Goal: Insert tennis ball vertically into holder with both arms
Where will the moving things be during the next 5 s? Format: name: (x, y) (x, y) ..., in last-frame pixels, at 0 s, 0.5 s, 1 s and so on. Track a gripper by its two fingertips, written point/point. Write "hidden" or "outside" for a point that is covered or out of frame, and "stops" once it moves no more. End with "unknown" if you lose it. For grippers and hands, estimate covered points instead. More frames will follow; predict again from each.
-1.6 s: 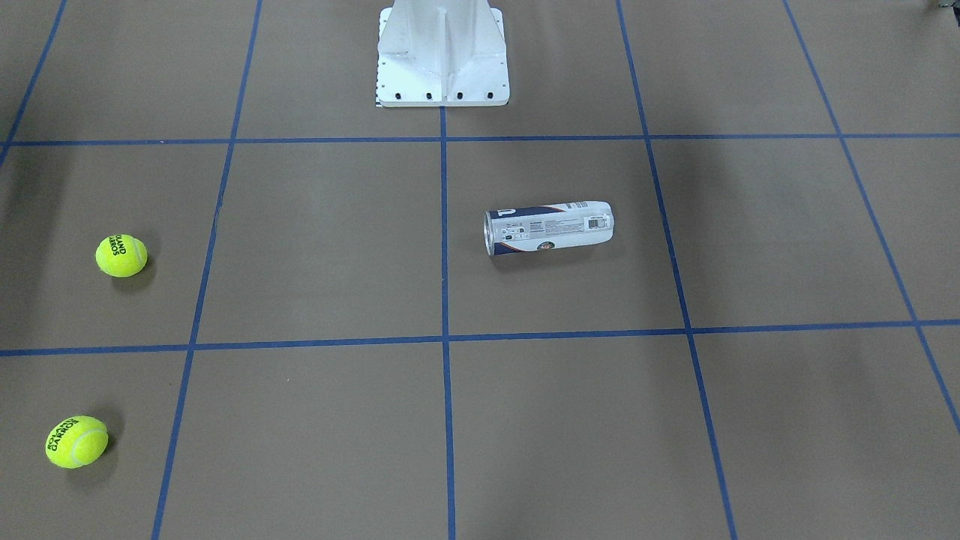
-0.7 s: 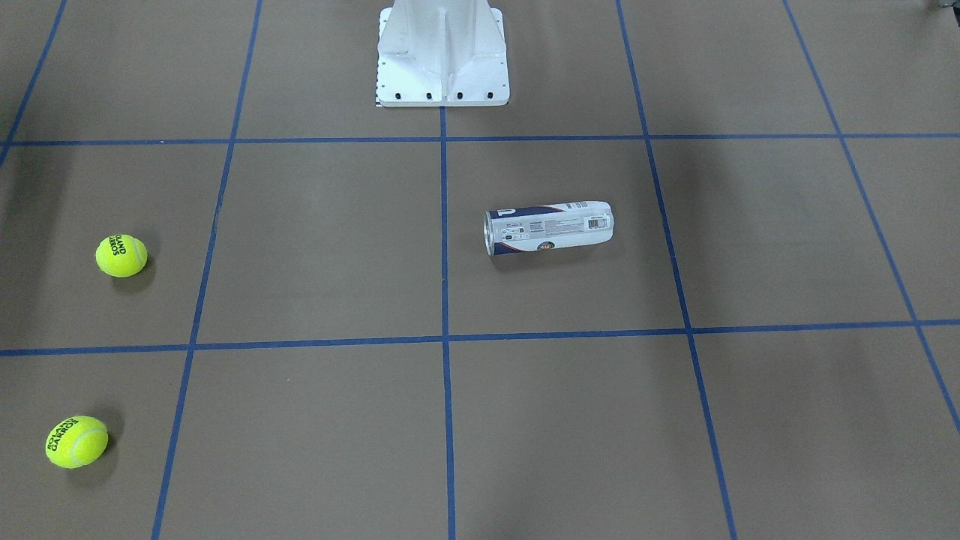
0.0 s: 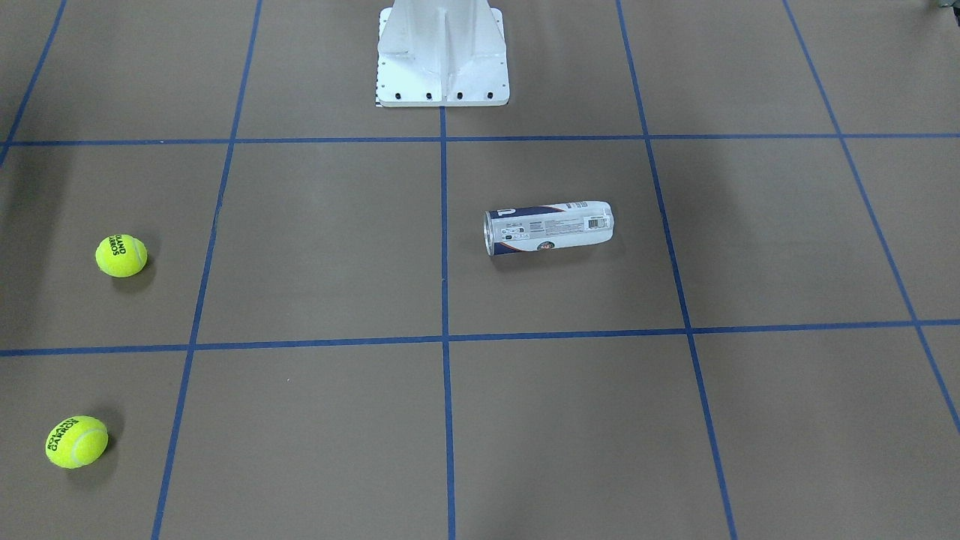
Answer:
robot's left gripper: outside outside/(906, 249) (811, 286)/(743, 238) (621, 256)/(582, 200) (534, 245)/(514, 192) (505, 245)/(490, 196) (497, 244)/(485, 198) (498, 250)/(487, 206) (496, 251)/(486, 208) (491, 254)/(482, 211) (492, 256)/(484, 219)

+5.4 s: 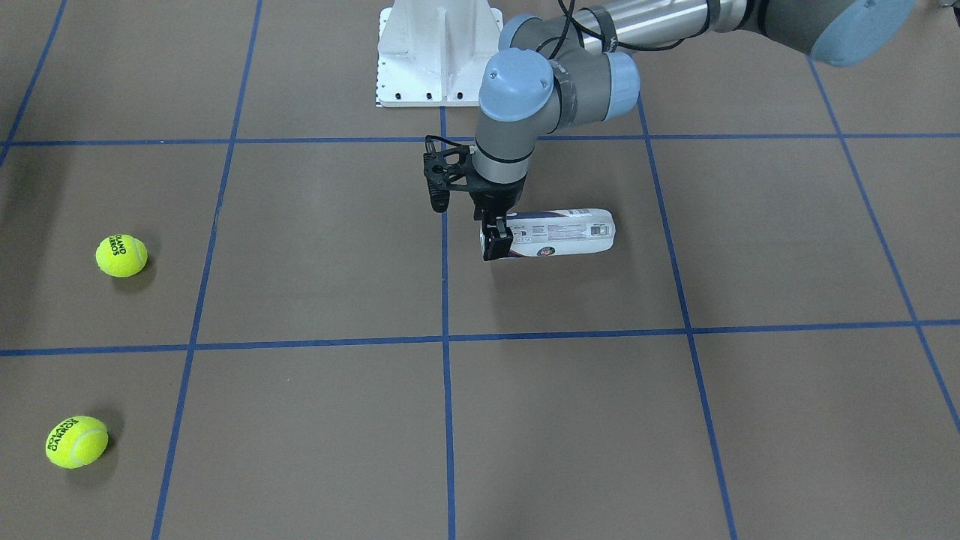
white and navy tennis ball can: (547, 234) (508, 240) (468, 247) (437, 252) (451, 250) (465, 248) (469, 251) (471, 255) stops
robot's left gripper: (485, 250)/(476, 215) (449, 227)/(422, 193) (418, 229)/(375, 189) (458, 250)/(418, 206) (501, 251)/(460, 210) (487, 239)/(449, 200) (488, 243)/(450, 206) (489, 245)/(452, 209) (494, 246)/(451, 204) (492, 242)/(447, 197) (477, 193)/(428, 140)

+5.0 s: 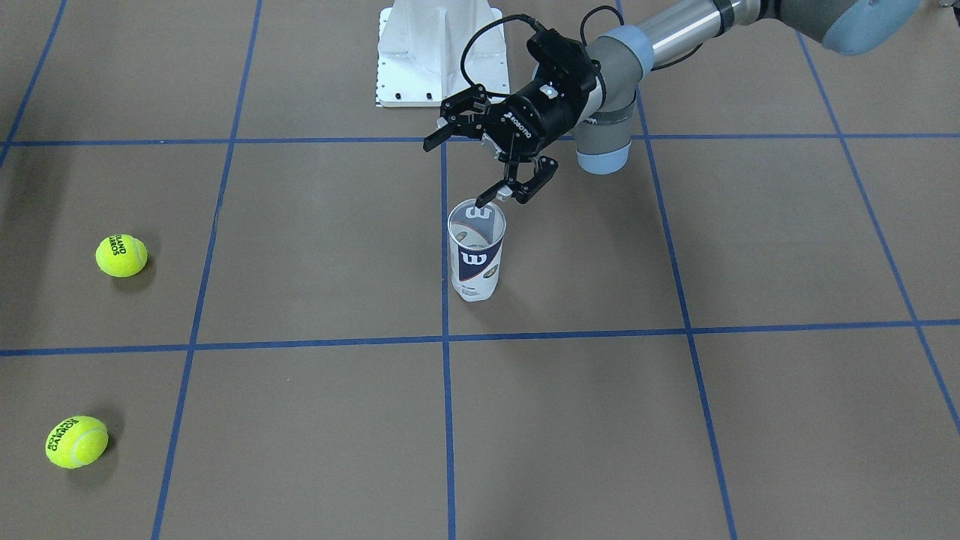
yellow tennis ball: (122, 255) (122, 255) (122, 255) (122, 255) (122, 255) (122, 255) (122, 255) (122, 255) (125, 257) (129, 258) (141, 257)
robot's left gripper: (477, 196)/(429, 143) (542, 162)/(483, 113) (605, 165)/(558, 117) (595, 180)/(554, 138) (596, 190)/(555, 150) (595, 192)/(554, 152) (595, 192)/(555, 153) (593, 191)/(553, 151) (591, 190)/(551, 150) (582, 198)/(542, 158) (566, 223)/(526, 186)
robot's right gripper: outside outside outside outside outside (110, 248)/(53, 259) (139, 248)/(83, 259) (146, 249)/(91, 260) (153, 249)/(101, 259) (159, 254)/(120, 264) (165, 256)/(125, 268)

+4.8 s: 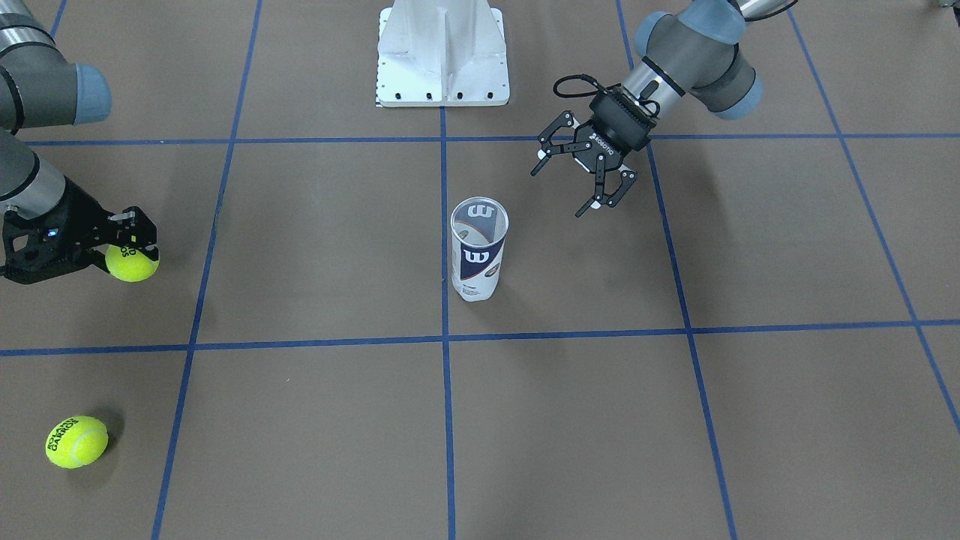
yellow tennis ball: (132, 260) (159, 252) (186, 244) (205, 234) (223, 223) (233, 220) (239, 218) (243, 217) (245, 216) (246, 215) (267, 209)
robot's left gripper: (573, 217)/(533, 179) (546, 225)/(505, 190) (540, 235)/(497, 203) (523, 239)/(480, 207) (515, 241)/(474, 210) (504, 243)/(462, 211) (506, 249)/(463, 217) (501, 258)/(458, 226) (501, 267)/(457, 236) (506, 274)/(462, 244) (497, 280)/(452, 250)
robot's right gripper: (161, 255)/(121, 266) (187, 254)/(144, 265) (223, 242)/(176, 252) (238, 234)/(191, 245) (256, 221)/(209, 232) (272, 216)/(225, 227) (273, 218)/(226, 228) (275, 218)/(228, 229) (276, 218)/(229, 229) (277, 216)/(230, 227) (287, 211)/(239, 223)

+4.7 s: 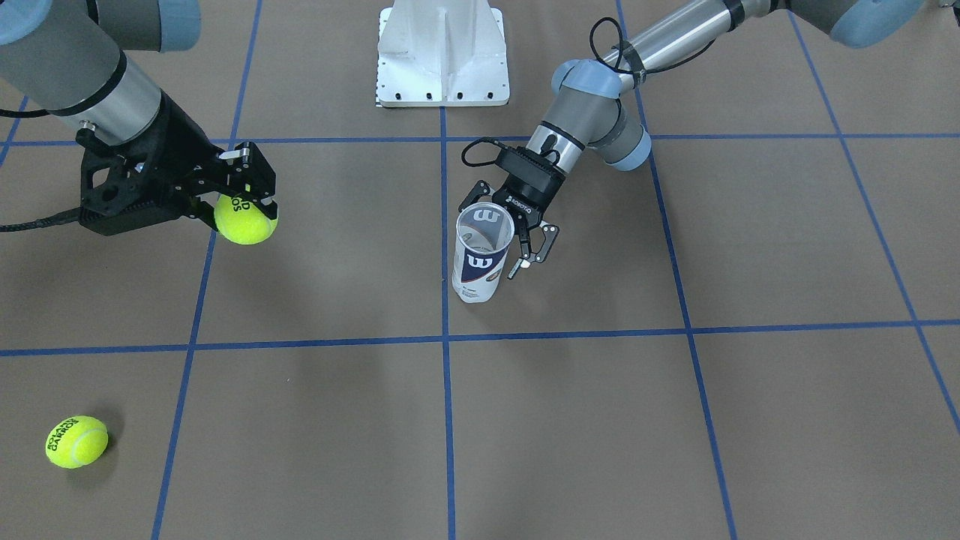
white and navy tennis ball can: (480, 255) (478, 254) (476, 254) (473, 253) (466, 252) (460, 251) stops
yellow tennis ball: (246, 214) (279, 205) (313, 196) (343, 191) (369, 191) (395, 191) (426, 197) (447, 206) (449, 213) (452, 219) (453, 223)
robot's left gripper: (504, 277)/(459, 247) (495, 280)/(451, 250) (493, 280)/(449, 250) (489, 278)/(445, 248) (482, 278)/(438, 247) (474, 277)/(437, 251) (464, 276)/(434, 254) stops
robot's right gripper: (278, 214)/(232, 225) (295, 209)/(247, 221) (342, 194)/(294, 207) (388, 186)/(340, 199) (408, 188)/(359, 201) (429, 190)/(379, 203) (463, 199)/(414, 213) (478, 206)/(430, 218) (483, 205)/(427, 219) (493, 202)/(426, 219) (495, 201)/(429, 218)

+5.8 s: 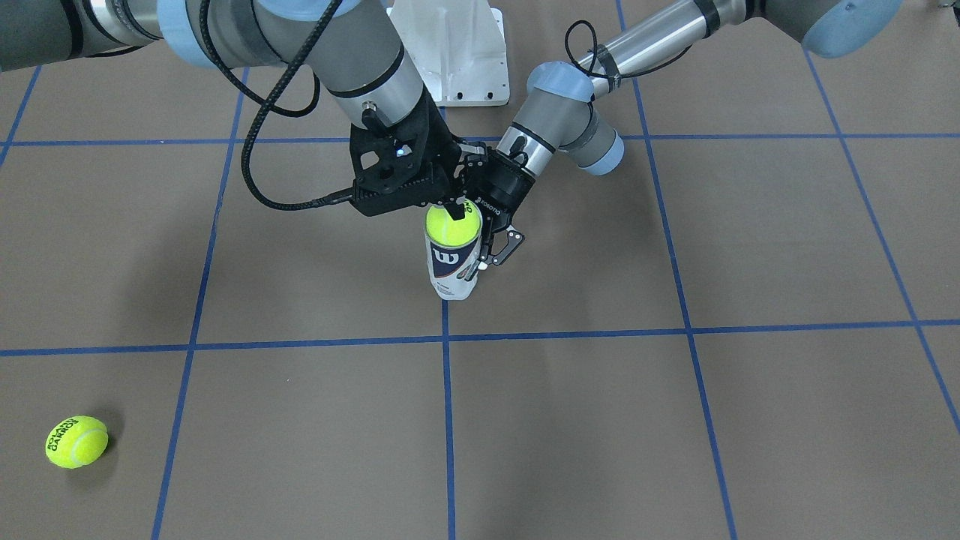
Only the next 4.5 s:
yellow tennis ball: (453, 225) (453, 235) (453, 245) stops
robot's right gripper: (465, 218)/(465, 218) (464, 221)/(464, 221) (468, 220)/(468, 220) (453, 232)/(453, 232) (354, 283)/(354, 283) (182, 345)/(169, 348) (134, 369)/(71, 385) (109, 402)/(38, 423) (95, 421)/(25, 442) (102, 429)/(32, 449)

